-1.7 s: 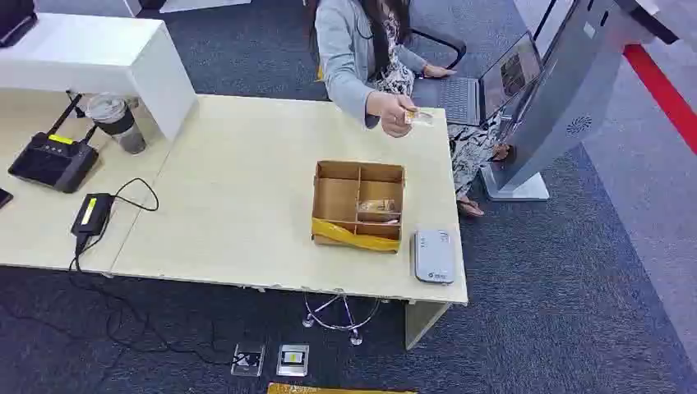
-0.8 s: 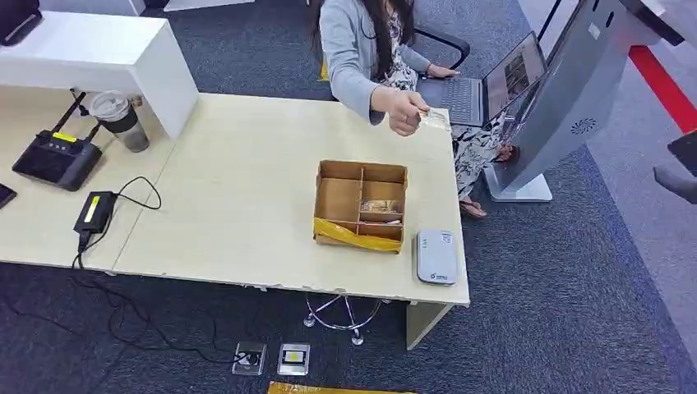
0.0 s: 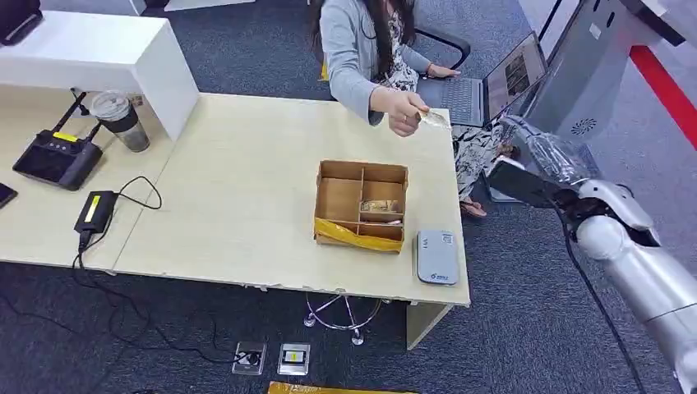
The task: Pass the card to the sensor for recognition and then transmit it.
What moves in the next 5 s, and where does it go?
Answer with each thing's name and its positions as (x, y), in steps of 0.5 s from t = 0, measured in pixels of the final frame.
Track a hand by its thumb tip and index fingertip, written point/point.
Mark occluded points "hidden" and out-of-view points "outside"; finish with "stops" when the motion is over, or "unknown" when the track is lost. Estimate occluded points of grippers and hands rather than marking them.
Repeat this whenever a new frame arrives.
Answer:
yellow patterned card: (433, 120) (430, 121) (427, 122) (424, 123) (421, 124) (423, 123) (443, 113) (454, 117) (459, 147) (462, 180) (448, 206)
right robot hand: (497, 161)/(503, 118) (472, 152)/(472, 100) (448, 142)/(441, 83) (437, 135)/(429, 75) (435, 130)/(431, 72) (435, 123)/(435, 72) (441, 110)/(446, 84) (447, 113)/(456, 101) (454, 144)/(462, 130) (455, 178)/(459, 164) (442, 205)/(444, 194)
human hand on the left: (427, 109)/(421, 115) (423, 110)/(418, 117) (420, 112)/(414, 118) (417, 115)/(412, 121) (416, 119)/(410, 124) (418, 119)/(412, 124) (436, 103)/(433, 112) (437, 91)/(437, 102) (424, 88)/(423, 97) stops

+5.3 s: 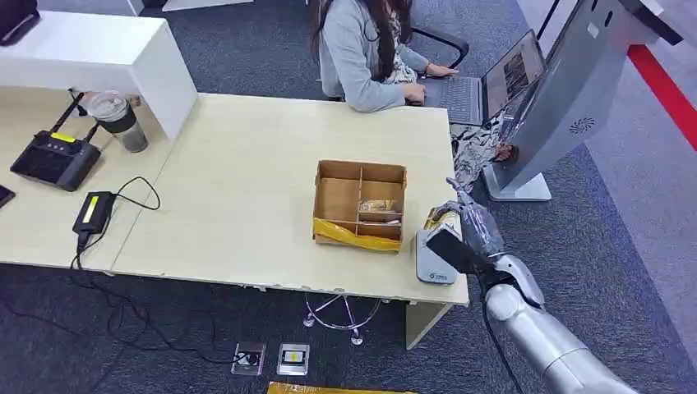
yellow patterned card: (439, 221) (439, 238) (443, 248) (449, 250) (458, 247) (469, 214) (463, 153) (454, 106) (439, 114) (413, 126) (400, 132)
right robot hand: (433, 222)/(436, 211) (432, 240)/(433, 230) (438, 250)/(439, 239) (447, 252)/(449, 241) (459, 247)/(464, 237) (467, 214)/(474, 202) (456, 153)/(464, 140) (445, 108)/(453, 90) (438, 126)/(439, 90) (434, 149)/(437, 109) (436, 208)/(449, 151)
human hand on the left: (424, 89)/(423, 99) (423, 89)/(422, 99) (423, 89)/(421, 99) (424, 89)/(421, 99) (424, 89)/(421, 99) (425, 91)/(424, 102) (429, 94)/(430, 109) (431, 99)/(433, 116) (427, 112)/(426, 122) (423, 108)/(430, 114) (416, 93)/(421, 99)

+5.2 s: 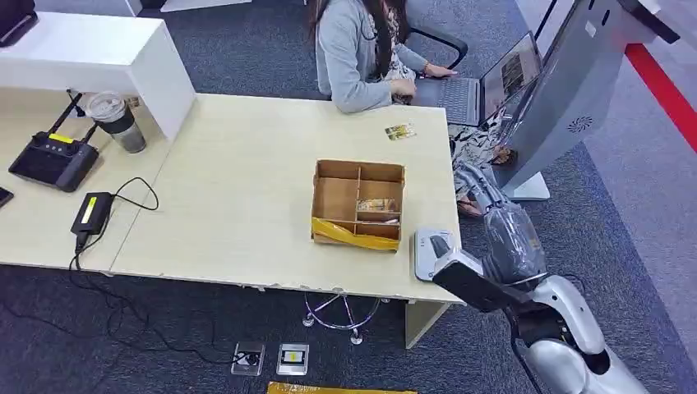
yellow patterned card: (378, 206) (378, 206) (378, 206) (378, 206) (378, 206) (378, 206) (378, 206) (378, 206) (378, 206) (379, 214) (380, 220)
right robot hand: (438, 239)/(455, 170) (391, 257)/(401, 190) (344, 275)/(347, 211) (339, 254)/(341, 193) (360, 240)/(364, 182) (365, 234)/(371, 181) (362, 235)/(368, 183) (363, 236)/(372, 185) (364, 237)/(375, 189) (366, 232)/(371, 208) (369, 229)/(370, 219)

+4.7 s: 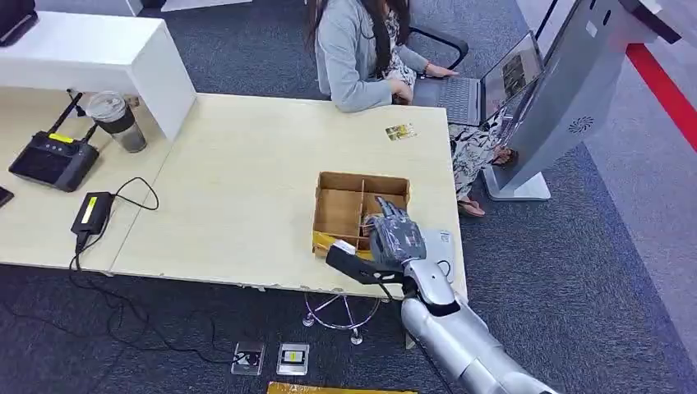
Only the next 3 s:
yellow patterned card: (380, 220) (380, 220) (386, 101) (374, 85) hidden hidden (416, 133)
right robot hand: (368, 229)/(369, 219) (369, 229)/(370, 219) (376, 114)/(376, 103) (367, 93)/(366, 80) (369, 120)/(370, 94) (379, 137)/(395, 82) (449, 122)/(468, 82)
human hand on the left: (409, 88)/(409, 100) (409, 88)/(409, 100) (395, 78)/(402, 88) (367, 83)/(369, 101) (375, 96)/(379, 112) (395, 127)/(399, 138) (384, 157)/(374, 168)

